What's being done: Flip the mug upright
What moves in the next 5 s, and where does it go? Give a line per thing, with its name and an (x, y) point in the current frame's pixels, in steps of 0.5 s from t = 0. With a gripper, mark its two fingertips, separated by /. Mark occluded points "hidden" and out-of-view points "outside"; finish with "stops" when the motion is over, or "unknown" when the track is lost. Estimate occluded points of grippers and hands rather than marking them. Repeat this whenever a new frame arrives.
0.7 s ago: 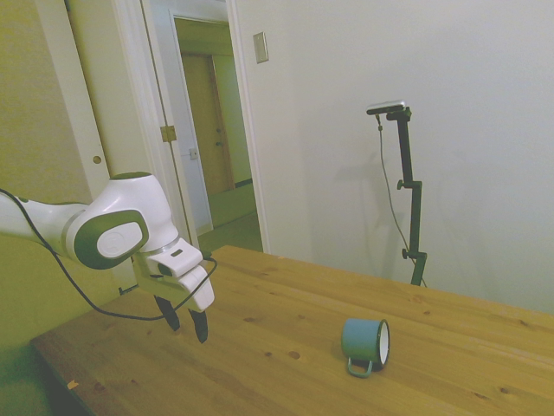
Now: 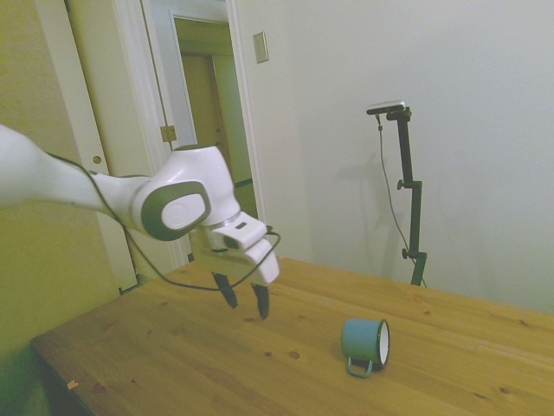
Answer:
teal enamel mug: (365, 345) (365, 345) (365, 345) (365, 345) (365, 345) (365, 345) (365, 345) (364, 345) (363, 344) (359, 343) (352, 341)
gripper: (276, 312)/(248, 303) (335, 309)/(299, 303) (402, 314)/(360, 307) (404, 327)/(362, 315) (388, 334)/(350, 315) (378, 340)/(344, 318) (362, 342)/(334, 317) (355, 331)/(328, 307) (350, 337)/(326, 312) (344, 333)/(328, 314) (336, 324)/(331, 318)

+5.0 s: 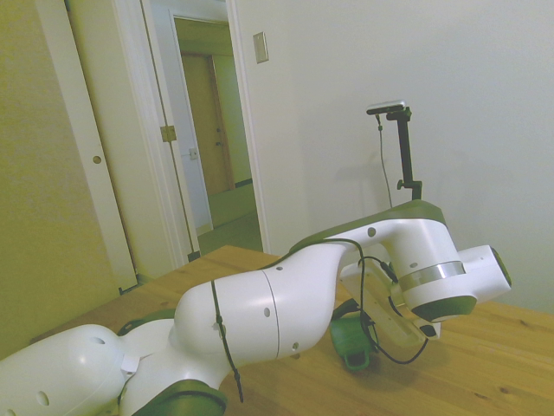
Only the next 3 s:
teal enamel mug: (352, 341) (368, 324) (383, 308) (396, 299) (396, 317) stops
gripper: (336, 324)/(331, 318) (337, 305)/(336, 305) (359, 293)/(359, 293) (375, 297)/(375, 297) (374, 311)/(374, 311) (375, 311)/(375, 311) (380, 303)/(367, 301)

